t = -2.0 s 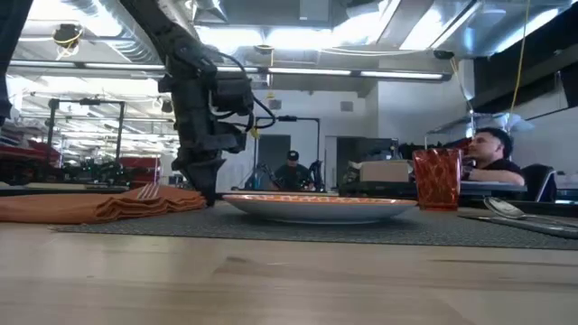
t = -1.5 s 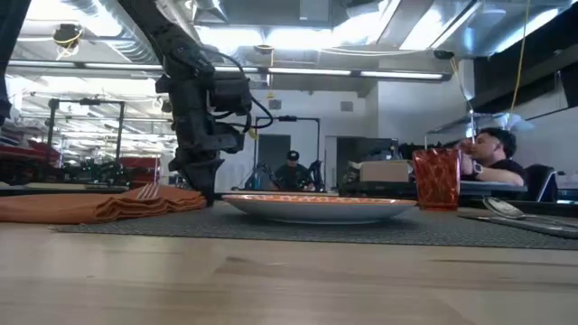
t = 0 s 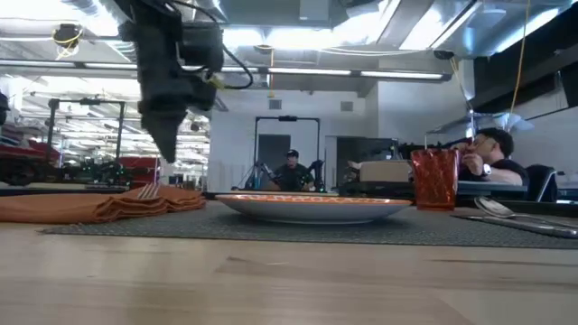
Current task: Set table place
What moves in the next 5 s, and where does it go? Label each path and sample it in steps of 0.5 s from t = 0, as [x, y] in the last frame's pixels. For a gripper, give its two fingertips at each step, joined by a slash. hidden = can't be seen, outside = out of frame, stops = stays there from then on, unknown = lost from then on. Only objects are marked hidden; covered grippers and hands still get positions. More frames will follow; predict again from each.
silver fork: [144, 192] [144, 192] [140, 192] [136, 192] [133, 192] [133, 192] [132, 192] [130, 190] stops
left gripper: [171, 162]/[172, 161] [127, 196]/[131, 194] [118, 190]/[122, 188] [109, 184]/[113, 183] [100, 179]/[104, 177] [87, 183]/[91, 181] [71, 190]/[76, 188] [53, 206]/[60, 203] [53, 206]/[60, 203] [51, 205]/[51, 200] [66, 191]/[50, 182]

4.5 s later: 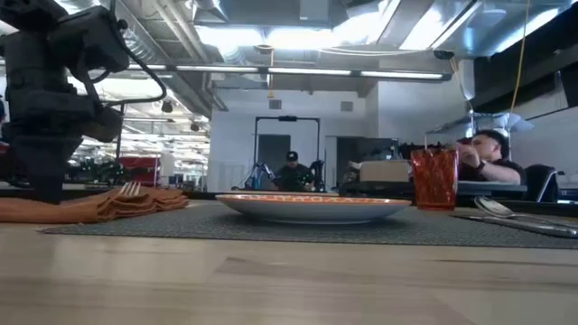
left gripper: [51, 205]/[51, 200] [66, 191]/[50, 182] [82, 177]/[49, 164] [101, 155]/[53, 142] [133, 100]/[78, 102] [143, 46]/[88, 70] [141, 13]/[91, 51] [142, 5]/[92, 45] [140, 3]/[91, 43] [123, 6]/[75, 48] [128, 35]/[75, 70]

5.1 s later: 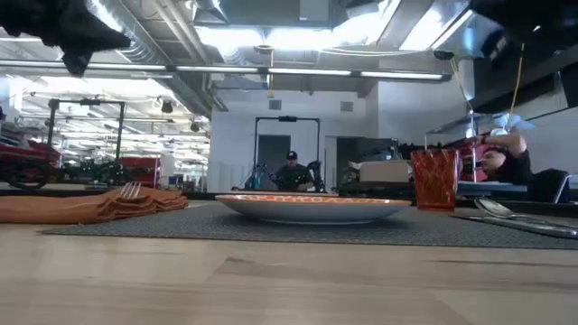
left gripper: [130, 42]/[77, 75] [140, 81]/[82, 105] [141, 97]/[89, 123] [122, 77]/[95, 121] [108, 53]/[100, 114] [116, 58]/[103, 113] stops
right gripper: [471, 6]/[490, 61] [474, 40]/[501, 98] [475, 63]/[504, 122] [472, 81]/[497, 132] [472, 101]/[492, 142] [473, 84]/[489, 129] [474, 62]/[491, 118] [471, 67]/[494, 124] stops

